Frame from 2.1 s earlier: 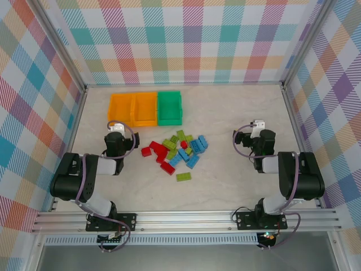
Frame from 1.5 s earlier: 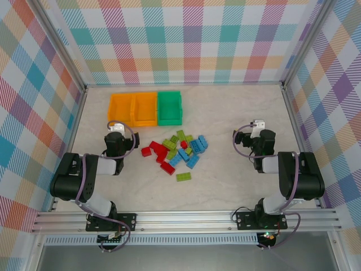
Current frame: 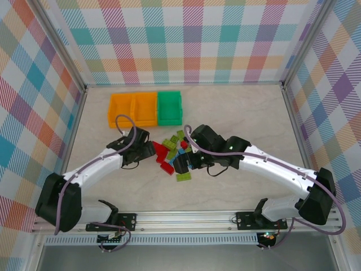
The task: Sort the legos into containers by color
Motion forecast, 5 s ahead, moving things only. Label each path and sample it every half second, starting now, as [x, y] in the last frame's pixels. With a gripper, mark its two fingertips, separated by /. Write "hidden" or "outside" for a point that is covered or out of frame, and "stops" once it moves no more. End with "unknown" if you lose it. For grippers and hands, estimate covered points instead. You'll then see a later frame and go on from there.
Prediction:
long blue brick: hidden [194, 146] [194, 146] [194, 146] [194, 146] [194, 146] hidden hidden hidden hidden [161, 98]
robot's left gripper: [134, 155]/[149, 149] [137, 154]/[150, 149] [141, 154]/[147, 151] [126, 124]/[131, 122] [120, 114]/[127, 110] [123, 114]/[132, 108] [141, 135]/[155, 140] [140, 149]/[156, 163] [142, 150]/[158, 165] [138, 148]/[155, 163] [126, 144]/[146, 154]
robot's right gripper: [177, 166]/[193, 160] [178, 166]/[196, 160] [178, 165]/[196, 160] [177, 164]/[194, 158] [182, 164]/[199, 159] [189, 152]/[209, 148] [191, 147]/[207, 144] [192, 149]/[199, 147] [191, 149]/[196, 148] [177, 123]/[182, 122] [162, 107]/[166, 105]

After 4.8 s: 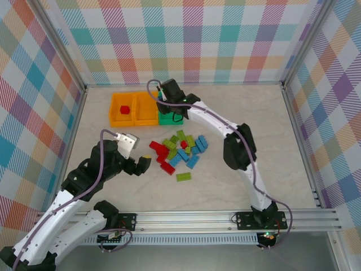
long blue brick: [161, 98] hidden hidden hidden [174, 110] [174, 110] [174, 110] [174, 110] [174, 110] hidden hidden
robot's left gripper: [128, 145]/[148, 156] [124, 143]/[145, 153] [124, 143]/[145, 153] [136, 148]/[155, 144] [162, 153]/[174, 143] [171, 150]/[180, 142] [168, 151]/[176, 145] [167, 147]/[175, 142] [169, 145]/[175, 142] [154, 131]/[174, 129] [158, 137]/[173, 139]
robot's right gripper: [162, 104]/[166, 103] [163, 106]/[170, 103] [170, 109]/[179, 104] [195, 131]/[208, 121] [204, 147]/[221, 140] [206, 149]/[223, 141] [206, 148]/[224, 140] stops

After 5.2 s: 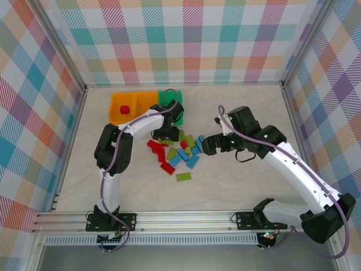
long green brick: [166, 141] [165, 134] hidden hidden [147, 108] stops
long blue brick: [203, 142] [203, 142] [203, 142] [203, 142] [203, 142] [205, 141] [207, 140] hidden hidden [167, 113] [167, 113]
robot's left gripper: [160, 138]/[172, 139] [158, 131]/[170, 132] [137, 101]/[147, 98] [137, 103]/[151, 98] [148, 123]/[164, 131] [149, 148]/[161, 164] [152, 150]/[163, 170] [141, 143]/[156, 160] [123, 135]/[144, 147] [122, 135]/[143, 146] [138, 139]/[159, 146]
robot's right gripper: [204, 146]/[223, 140] [203, 146]/[221, 141] [203, 146]/[221, 142] [204, 146]/[222, 142] [201, 144]/[215, 143] [201, 139]/[209, 140] [205, 140]/[209, 140] [191, 120]/[195, 119] [169, 106]/[173, 105] [167, 108]/[177, 105] [183, 138]/[197, 129]

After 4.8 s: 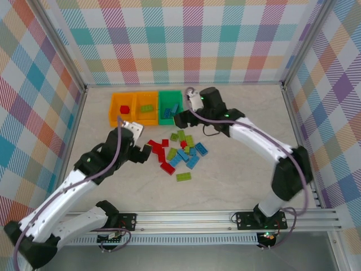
small red brick: [156, 150] hidden hidden hidden hidden [121, 116] hidden [121, 116] stops
robot's left gripper: [125, 136]/[146, 145] [146, 149]/[164, 154] [155, 148]/[162, 149] [150, 139]/[155, 139] [120, 105]/[125, 104] [116, 106]/[125, 103] [140, 108]/[151, 111] [148, 147]/[156, 157] [147, 149]/[158, 164] [138, 141]/[156, 154] [130, 138]/[150, 148]
robot's right gripper: [175, 119]/[188, 113] [191, 164]/[205, 154] [193, 164]/[207, 155] [191, 161]/[206, 152] [192, 157]/[207, 148] [193, 156]/[209, 148] [187, 148]/[205, 143] [195, 148]/[206, 144] [197, 151]/[205, 149] [189, 130]/[194, 129] [170, 105]/[175, 104]

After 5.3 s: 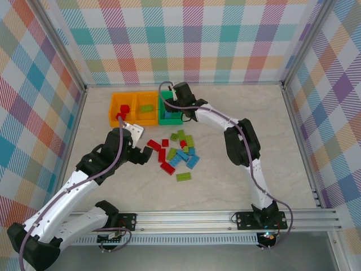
small green brick: [174, 137] [174, 137] hidden hidden hidden hidden [146, 112] hidden hidden hidden [149, 117]
long red brick: [154, 145] hidden [154, 145] [154, 145] [154, 145] [154, 145] [154, 145] [154, 145] [153, 146] [150, 146] [139, 134]
robot's left gripper: [127, 137]/[148, 147] [137, 137]/[156, 141] [164, 139]/[177, 141] [171, 136]/[178, 138] [170, 135]/[175, 136] [138, 101]/[143, 100] [139, 103]/[148, 101] [142, 133]/[153, 126] [148, 153]/[158, 144] [149, 151]/[155, 147] [135, 134]/[140, 130]
robot's right gripper: [167, 103]/[176, 101] [182, 121]/[197, 114] [203, 163]/[218, 156] [204, 163]/[221, 156] [205, 162]/[221, 156] [204, 158]/[221, 153] [206, 157]/[223, 152] [198, 153]/[215, 149] [198, 153]/[214, 149] [198, 154]/[215, 150] [189, 164]/[205, 157]

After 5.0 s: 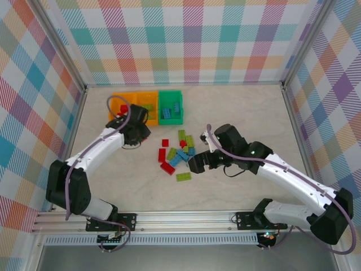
long red brick: [140, 135] [125, 114] stops
long green brick: [190, 141] [190, 141] [190, 141] [190, 141] [190, 141] [190, 141] [193, 138] hidden hidden [145, 108] [145, 108]
robot's left gripper: [138, 137]/[143, 134] [121, 112]/[126, 108] [118, 114]/[126, 107] [135, 120]/[147, 121] [135, 149]/[148, 156] [128, 148]/[147, 156] [126, 147]/[146, 155] [113, 144]/[135, 149] [107, 143]/[131, 147] [106, 143]/[130, 147] [119, 145]/[140, 153]
robot's right gripper: [190, 164]/[205, 158] [186, 159]/[203, 152] [184, 148]/[201, 141] [183, 134]/[198, 132] [186, 138]/[196, 136] [186, 139]/[193, 138] [189, 134]/[194, 133] [155, 104]/[160, 103] [142, 106]/[149, 103] [148, 116]/[156, 112] [160, 128]/[170, 124]

